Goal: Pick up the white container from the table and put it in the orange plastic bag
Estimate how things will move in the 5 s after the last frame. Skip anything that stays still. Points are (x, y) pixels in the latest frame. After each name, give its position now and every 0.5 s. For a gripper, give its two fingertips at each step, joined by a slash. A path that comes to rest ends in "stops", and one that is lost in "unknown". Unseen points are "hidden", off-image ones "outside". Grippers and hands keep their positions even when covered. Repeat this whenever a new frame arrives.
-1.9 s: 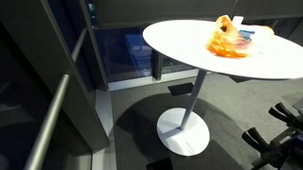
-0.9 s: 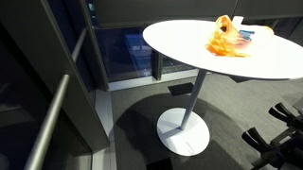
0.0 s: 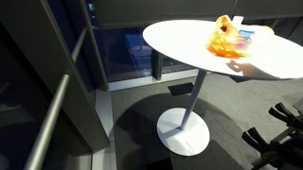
white container: (235, 29) (235, 29) (235, 29) (235, 29) (235, 29) (235, 28) (238, 23) (242, 18) (247, 13) (252, 8) (257, 2)
black robot gripper: outside outside (243, 1)/(264, 0) (239, 8)/(258, 7) (234, 14)/(253, 13) (231, 19)/(247, 19) (236, 14)/(248, 14) (242, 9)/(248, 9) outside outside outside

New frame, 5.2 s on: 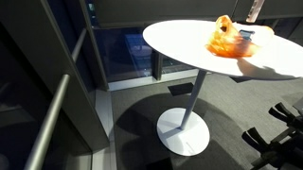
white container: (256, 8) (255, 17) (251, 18) (250, 21) (248, 23) (248, 25) (247, 27) (247, 30) (246, 32) stops
black robot gripper: outside (257, 4)/(263, 4) (252, 7)/(258, 8) (251, 10)/(257, 11) (249, 13)/(255, 14) (248, 15)/(255, 16) (248, 17)/(254, 18) (246, 17)/(257, 17) (244, 14)/(263, 13) (254, 9)/(275, 7) outside

